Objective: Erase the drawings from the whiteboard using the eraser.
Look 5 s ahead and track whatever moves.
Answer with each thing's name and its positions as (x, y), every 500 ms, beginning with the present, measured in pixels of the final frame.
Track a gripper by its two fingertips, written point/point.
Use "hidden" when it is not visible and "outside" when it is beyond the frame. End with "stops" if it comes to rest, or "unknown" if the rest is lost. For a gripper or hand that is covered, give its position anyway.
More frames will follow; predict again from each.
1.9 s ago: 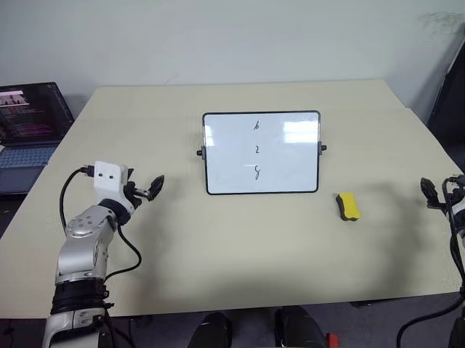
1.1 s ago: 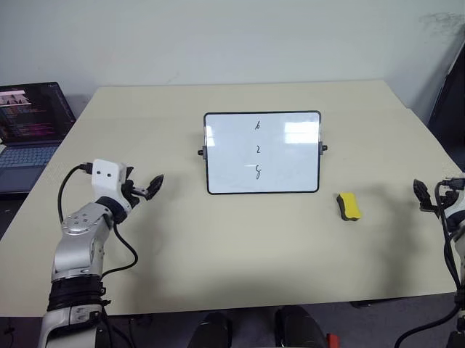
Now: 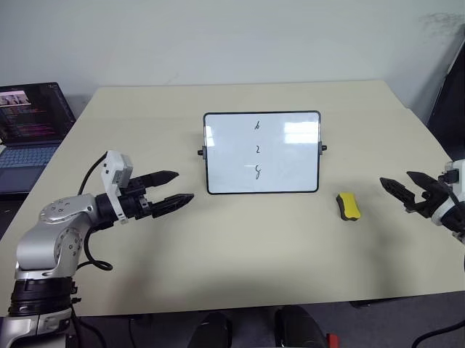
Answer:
yellow and black eraser: (348, 207) (348, 207) (348, 207) (348, 207) (348, 207) (348, 207) (348, 207) (348, 206) (349, 206) (350, 205) (347, 176)
left gripper: (179, 174)/(194, 195) (181, 182)/(192, 206) (184, 190)/(189, 217) (190, 186)/(195, 216) (208, 173)/(214, 207) (219, 180)/(224, 214) (221, 182)/(227, 216) (222, 182)/(227, 216) (222, 182)/(227, 216) (221, 181)/(227, 214) (220, 162)/(235, 190)
right gripper: (380, 178)/(406, 172) (372, 192)/(394, 183) (363, 207)/(382, 194) (344, 202)/(364, 192) (328, 195)/(351, 189) (329, 200)/(354, 193) (326, 201)/(352, 197) (330, 200)/(352, 197) (335, 199)/(353, 197) (339, 198)/(354, 196) (336, 169)/(352, 167)

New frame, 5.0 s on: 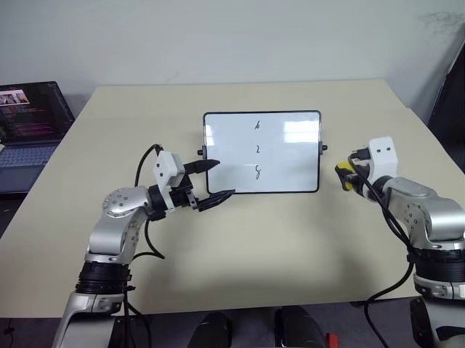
yellow and black eraser: (347, 176) (331, 143) (296, 125) (282, 120) (273, 122) (266, 127) (260, 129) (268, 132) (276, 134) (275, 132) (267, 130)
left gripper: (220, 162)/(235, 190) (217, 164)/(241, 183) (207, 162)/(234, 180) (208, 161)/(234, 178) (206, 160)/(233, 176) (201, 158)/(229, 174) (199, 160)/(227, 175) (200, 157)/(228, 173) (201, 154)/(230, 171) (204, 148)/(233, 165) (213, 144)/(240, 161)
right gripper: (336, 169)/(352, 167) (320, 137)/(336, 132) (286, 120)/(301, 115) (272, 117)/(286, 109) (262, 120)/(277, 112) (256, 125)/(270, 117) (249, 127)/(264, 119) (257, 129)/(272, 121) (265, 131)/(280, 123) (264, 130)/(279, 122) (257, 128)/(271, 120)

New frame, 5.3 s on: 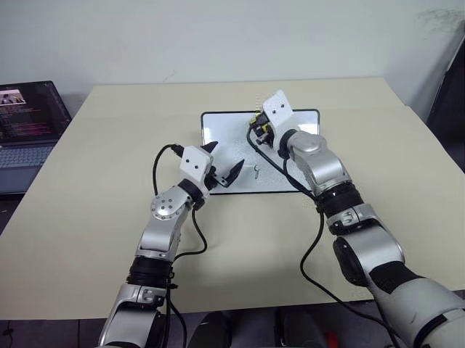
yellow and black eraser: (262, 128) (282, 142) (279, 142) (262, 136) (263, 136) (276, 137) (292, 150) (309, 172) (299, 165) (276, 147) (260, 141)
left gripper: (218, 141)/(244, 159) (221, 143)/(246, 161) (223, 144)/(248, 162) (221, 145)/(247, 163) (220, 145)/(245, 162) (221, 144)/(246, 161) (222, 144)/(248, 162) (224, 145)/(248, 163) (223, 147)/(248, 165) (221, 152)/(246, 168) (219, 154)/(244, 170)
right gripper: (252, 127)/(267, 118) (272, 142)/(286, 133) (269, 141)/(283, 132) (252, 135)/(266, 126) (253, 136)/(267, 126) (266, 137)/(280, 127) (282, 147)/(296, 140) (298, 165)/(314, 162) (288, 158)/(304, 154) (265, 140)/(281, 136) (249, 135)/(265, 130)

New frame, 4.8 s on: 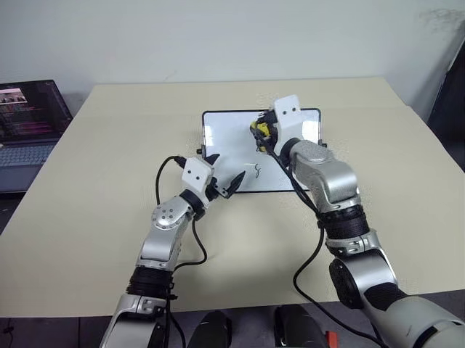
yellow and black eraser: (262, 136) (259, 143) (258, 148) (258, 149) (269, 157) (274, 163) (262, 158) (254, 154) (272, 158) (282, 159) (302, 178)
right gripper: (251, 129)/(267, 125) (248, 139)/(264, 133) (247, 145)/(261, 138) (248, 149)/(262, 140) (259, 157)/(273, 148) (264, 164)/(277, 154) (251, 158)/(264, 148) (244, 156)/(257, 146) (262, 159)/(275, 149) (272, 159)/(285, 150) (291, 173)/(307, 168)

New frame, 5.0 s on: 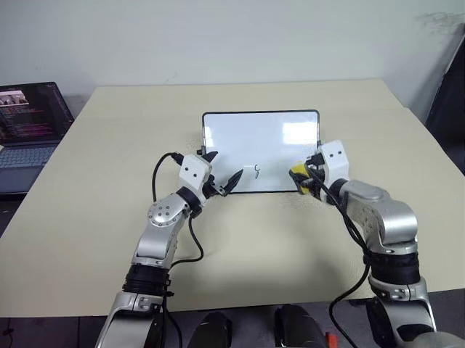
yellow and black eraser: (302, 178) (305, 182) (304, 174) (280, 149) (264, 148) (264, 153) (263, 157) (261, 168) (259, 179) (263, 178) (274, 164)
left gripper: (218, 152)/(243, 169) (220, 157)/(245, 174) (223, 169)/(246, 186) (221, 171)/(245, 189) (218, 171)/(242, 188) stops
right gripper: (291, 173)/(307, 168) (294, 176)/(310, 172) (292, 168)/(308, 164) (269, 147)/(284, 140) (255, 148)/(269, 140) (255, 154)/(269, 145) (254, 159)/(267, 149) (253, 171)/(264, 160) (252, 184)/(262, 171) (256, 183)/(266, 170) (266, 168)/(276, 156)

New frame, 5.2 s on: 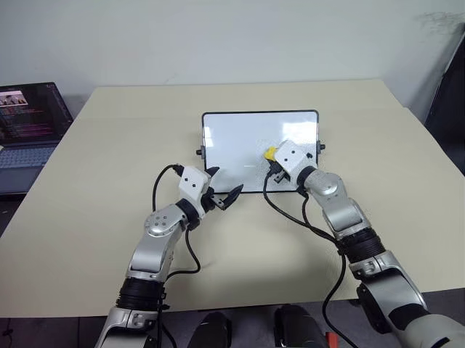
yellow and black eraser: (278, 158) (272, 172) (277, 182) (301, 181) (318, 183) (338, 189) (358, 196) (353, 200) (349, 201) (344, 201) (342, 200)
left gripper: (219, 167)/(243, 184) (220, 167)/(244, 184) (221, 167)/(245, 184) (222, 166)/(246, 183) (230, 171)/(250, 190) (243, 182)/(255, 208) (256, 194)/(261, 226) (256, 196)/(261, 228) stops
right gripper: (270, 162)/(280, 150) (264, 176)/(274, 164) (269, 184)/(280, 174) (291, 176)/(306, 172) (308, 176)/(324, 174) (328, 182)/(344, 181) (348, 189)/(365, 188) (343, 193)/(360, 192) (339, 194)/(355, 193) (330, 193)/(361, 191) (329, 191)/(360, 189)

